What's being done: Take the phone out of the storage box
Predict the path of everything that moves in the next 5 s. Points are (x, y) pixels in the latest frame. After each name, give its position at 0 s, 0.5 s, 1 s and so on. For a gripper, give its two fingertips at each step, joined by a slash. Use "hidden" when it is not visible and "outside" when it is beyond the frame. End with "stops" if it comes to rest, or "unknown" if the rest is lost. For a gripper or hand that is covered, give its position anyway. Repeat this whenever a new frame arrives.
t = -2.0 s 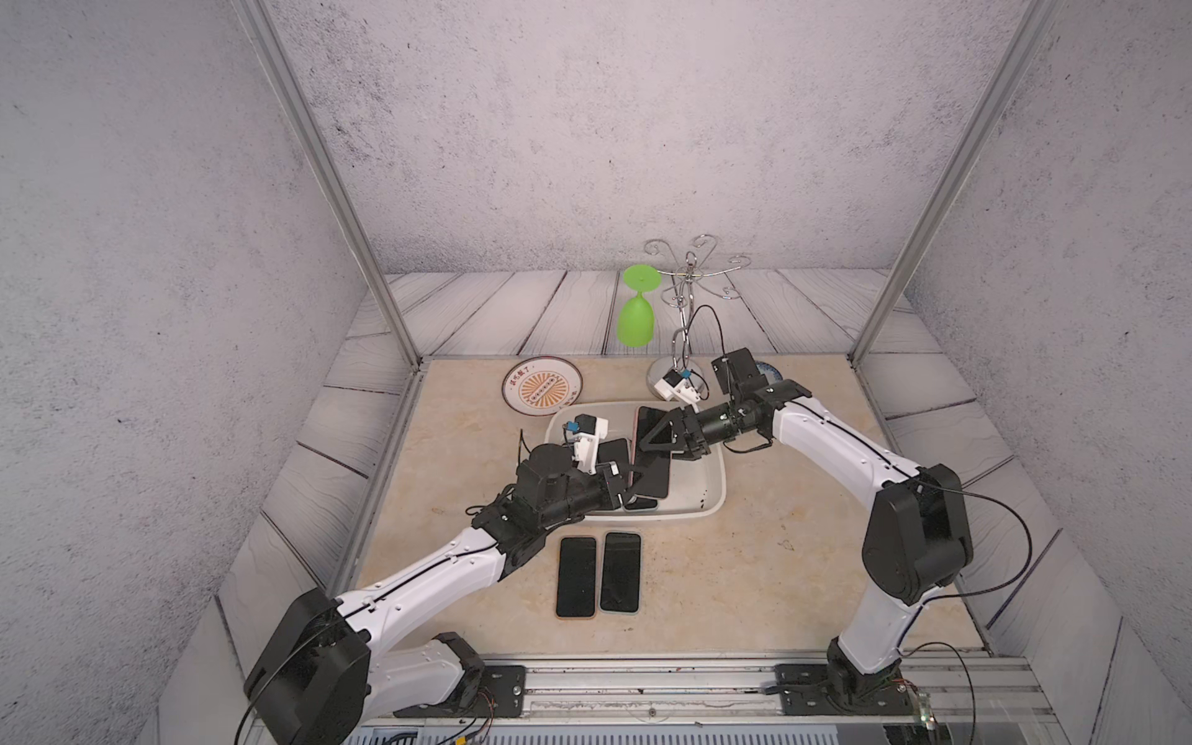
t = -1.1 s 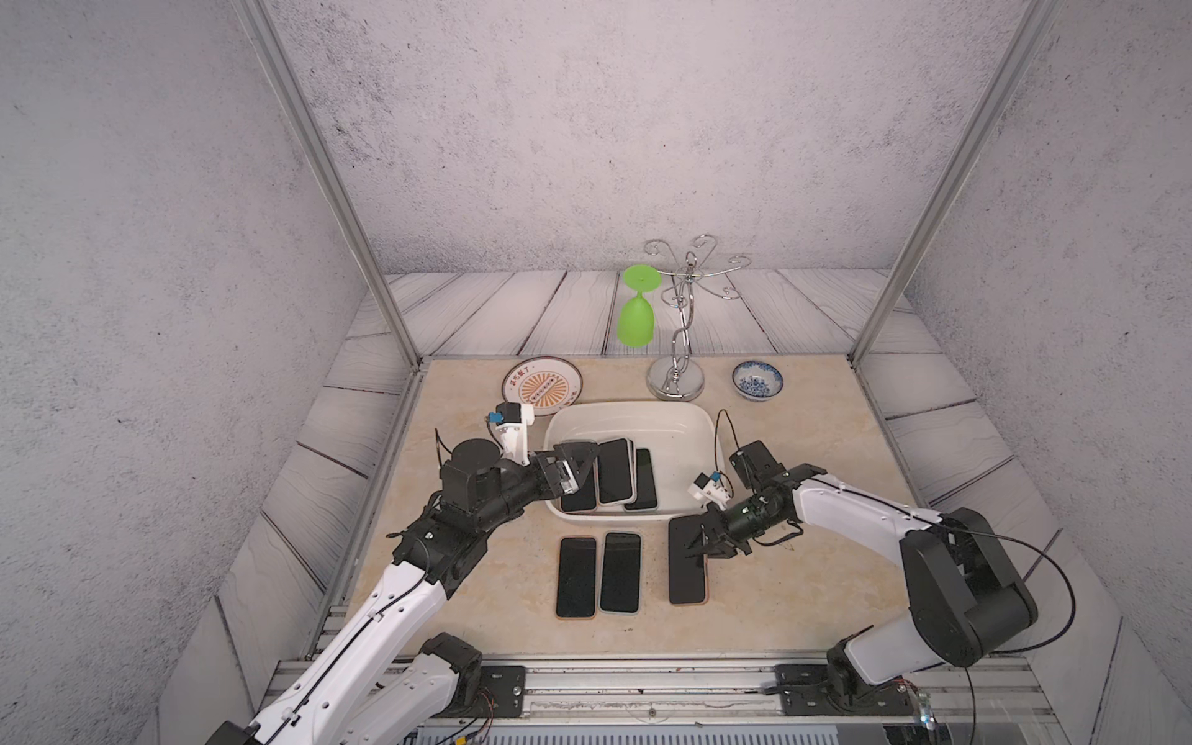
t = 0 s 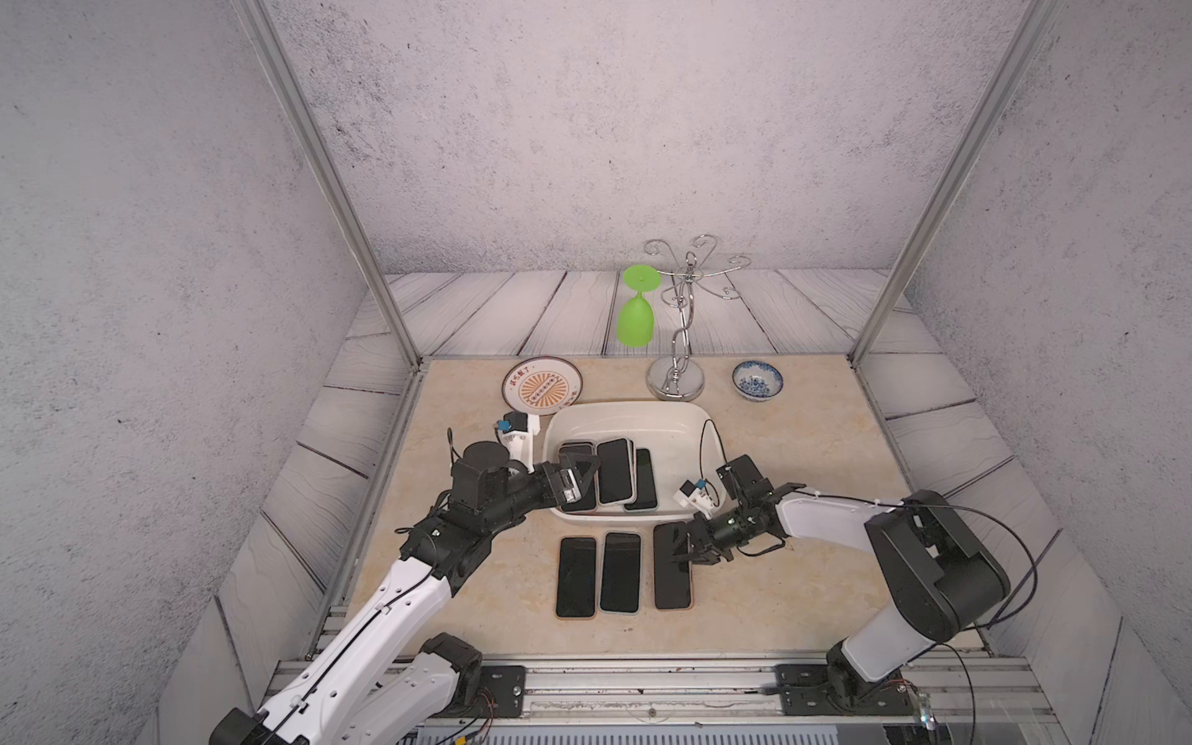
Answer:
robot's left gripper: (562, 467)/(597, 459) (561, 472)/(596, 463) (557, 474)/(592, 466) (554, 475)/(590, 468) (554, 476)/(590, 469) (561, 467)/(598, 461) (563, 478)/(602, 471) (555, 464)/(599, 458) (534, 463)/(580, 460) stops
robot's right gripper: (668, 558)/(671, 560) (681, 565)/(685, 567) (670, 558)/(674, 559) (658, 544)/(674, 552) (689, 551)/(712, 558) (702, 536)/(703, 536) (688, 536)/(689, 537) (706, 580)/(707, 580) (687, 575)/(687, 575) (701, 576)/(726, 575) (691, 564)/(720, 561)

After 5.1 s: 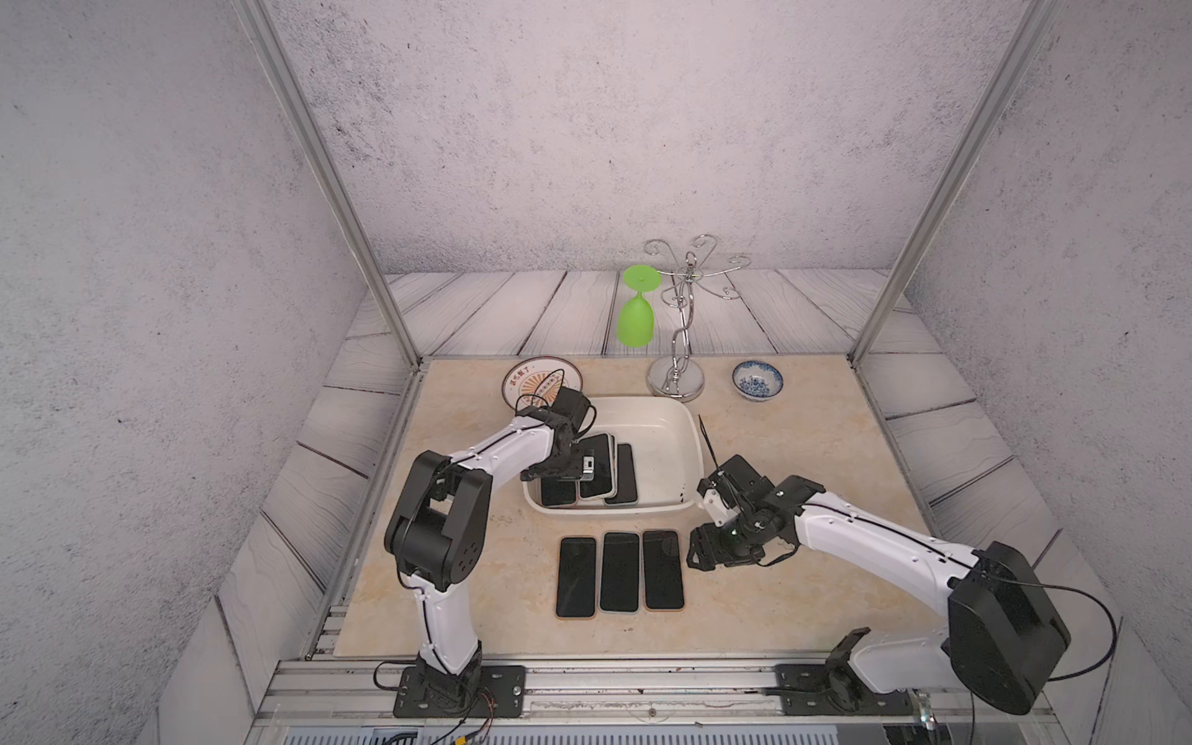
black phone with pink case: (559, 471) (557, 467) (571, 465) (578, 467) stops
robot's left gripper: (537, 474)/(581, 474) (538, 466)/(575, 465) (557, 461)/(594, 457) (563, 465)/(599, 460) (558, 460)/(601, 458) (558, 464)/(595, 462) (558, 453)/(597, 450) (555, 465)/(598, 463) (559, 466)/(594, 464) (564, 448)/(600, 445) (571, 456)/(606, 451)
robot's right gripper: (689, 563)/(719, 559) (685, 549)/(714, 545) (647, 478)/(664, 481) (624, 477)/(640, 480) (637, 486)/(655, 488) (641, 495)/(660, 497) (642, 497)/(661, 499) (642, 499)/(661, 500) (642, 500)/(662, 502) (627, 482)/(642, 486) (603, 474)/(616, 476)

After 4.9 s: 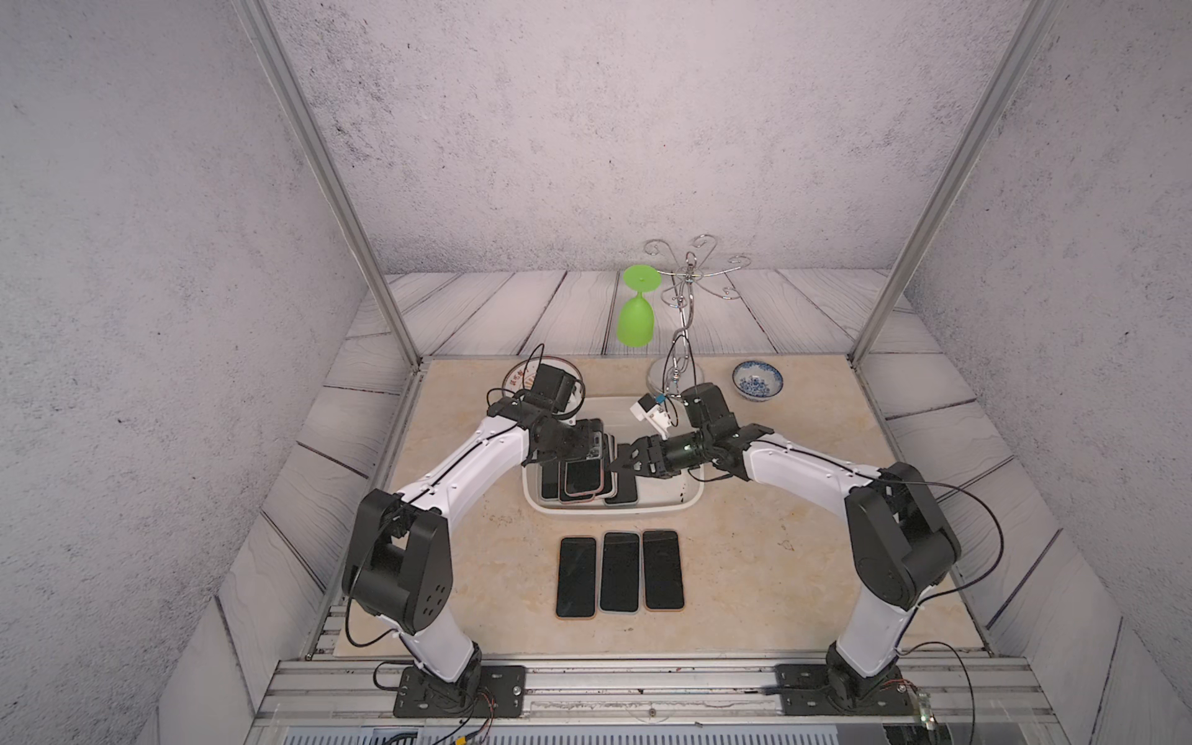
black phone with pink case: (583, 460) (585, 464) (595, 473) (656, 516) (707, 568) stops
robot's left gripper: (570, 453)/(605, 448) (573, 459)/(608, 452) (573, 463)/(607, 455) (550, 419)/(591, 406) (554, 441)/(595, 428) (554, 444)/(594, 432) (552, 452)/(595, 446) (557, 456)/(599, 454) (562, 455)/(596, 454) (569, 450)/(603, 449) (580, 430)/(615, 427)
robot's right gripper: (610, 469)/(623, 471) (594, 473)/(605, 475) (593, 479)/(596, 480) (678, 534)/(682, 535) (710, 581)/(715, 583) (700, 582)/(719, 589) (704, 551)/(746, 558) (698, 520)/(739, 525) (692, 520)/(732, 524) (658, 481)/(687, 488) (612, 448)/(634, 451)

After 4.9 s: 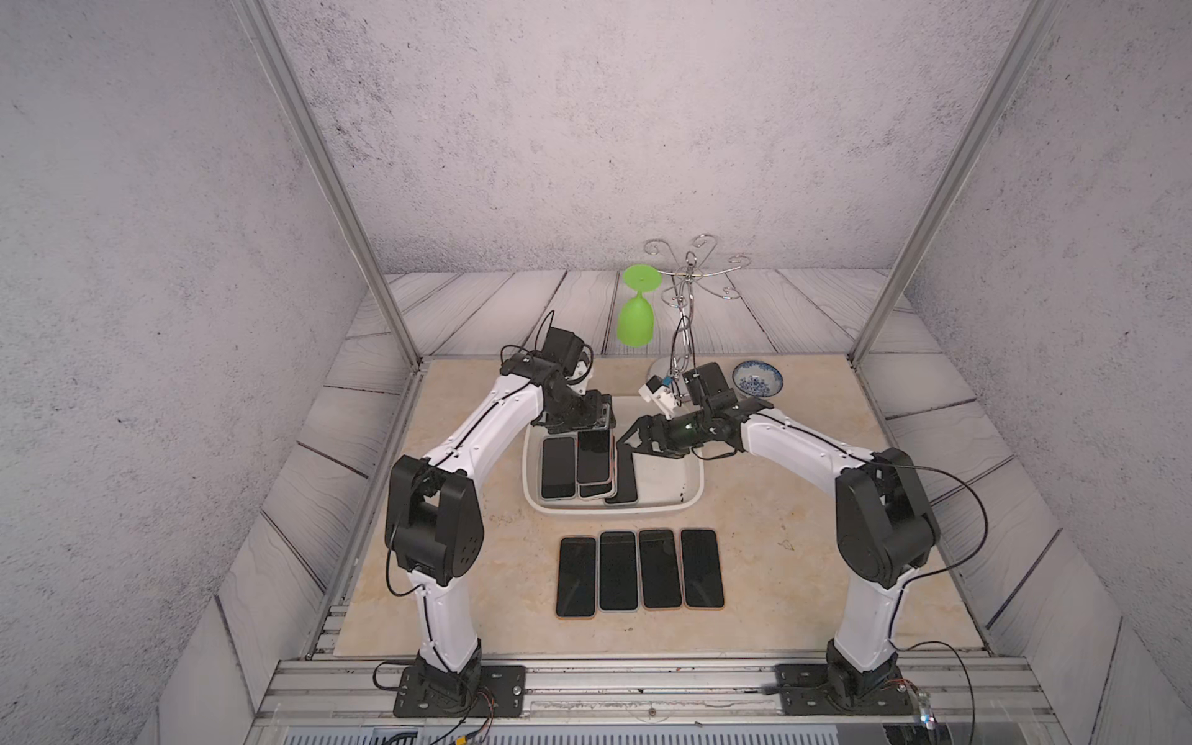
black phone with pink case: (594, 454) (597, 462) (660, 500) (738, 545) (734, 554) stops
robot's left gripper: (579, 428)/(614, 425) (583, 437)/(617, 433) (564, 420)/(604, 408) (564, 431)/(603, 419) (564, 430)/(604, 420) (564, 435)/(604, 425) (562, 441)/(602, 432) (574, 450)/(616, 448) (578, 453)/(619, 452) (596, 453)/(637, 453) (590, 445)/(632, 444)
robot's right gripper: (616, 447)/(638, 451) (603, 457)/(608, 458) (658, 499)/(662, 499) (745, 545)/(750, 545) (732, 555)/(737, 557) (728, 560)/(754, 567) (725, 547)/(761, 559) (720, 492)/(763, 503) (718, 495)/(759, 504) stops

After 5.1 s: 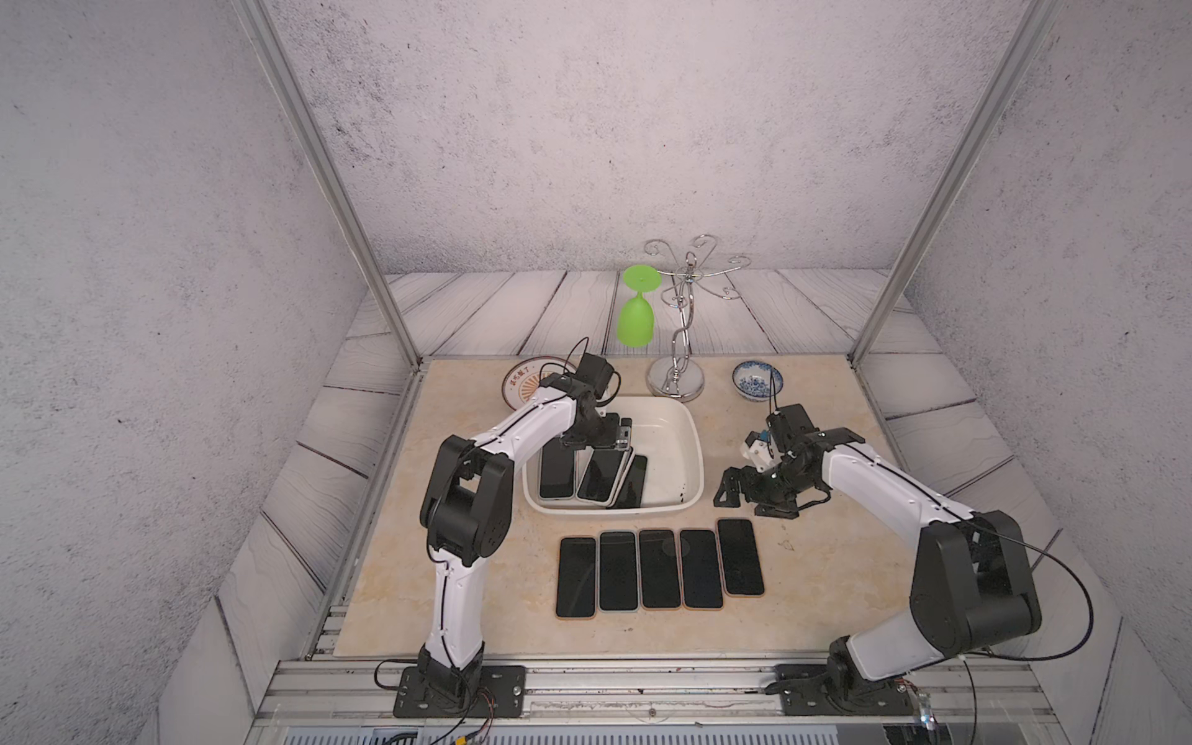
black phone with white case: (602, 471) (600, 467) (600, 469) (600, 469) (599, 468) (601, 460) (605, 446) (607, 448) (631, 467) (731, 518) (774, 546)
robot's left gripper: (586, 446)/(628, 447) (587, 465)/(627, 469) (581, 456)/(622, 460) (582, 456)/(622, 459) (587, 460)/(621, 462) (589, 458)/(621, 457) (595, 427)/(628, 424) stops
robot's right gripper: (715, 504)/(756, 513) (715, 505)/(756, 515) (715, 506)/(756, 516) (714, 509)/(755, 519) (714, 511)/(755, 520) (706, 501)/(744, 512) (638, 453)/(667, 454) (609, 447)/(633, 450) (626, 466)/(629, 466) (776, 534)/(783, 535) (773, 550)/(779, 550)

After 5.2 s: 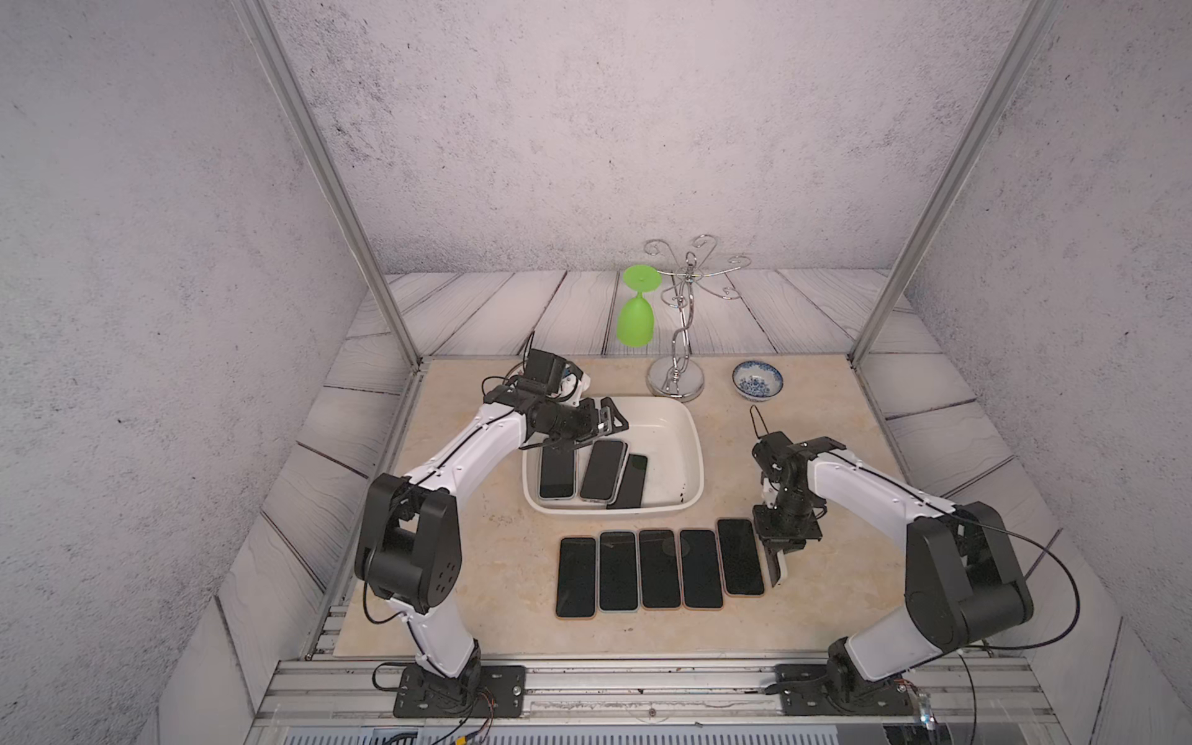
black phone with pale case: (603, 469) (603, 469) (603, 469) (603, 469) (603, 469) (603, 469) (603, 469) (602, 467) (601, 464) (601, 458) (605, 443)
robot's left gripper: (593, 440)/(628, 426) (592, 441)/(627, 427) (592, 445)/(627, 431) (589, 446)/(625, 433) (588, 447)/(624, 434) (588, 452)/(624, 439) (584, 451)/(623, 447) (589, 458)/(627, 454) (593, 458)/(625, 456) (594, 427)/(627, 425) (598, 419)/(631, 415)
robot's right gripper: (771, 554)/(777, 554) (772, 554)/(793, 555) (777, 542)/(813, 552) (772, 531)/(813, 547) (762, 530)/(799, 548) (758, 530)/(794, 547) (749, 479)/(788, 494) (746, 488)/(785, 503) (738, 490)/(776, 503) (672, 476)/(701, 483) (618, 440)/(640, 443)

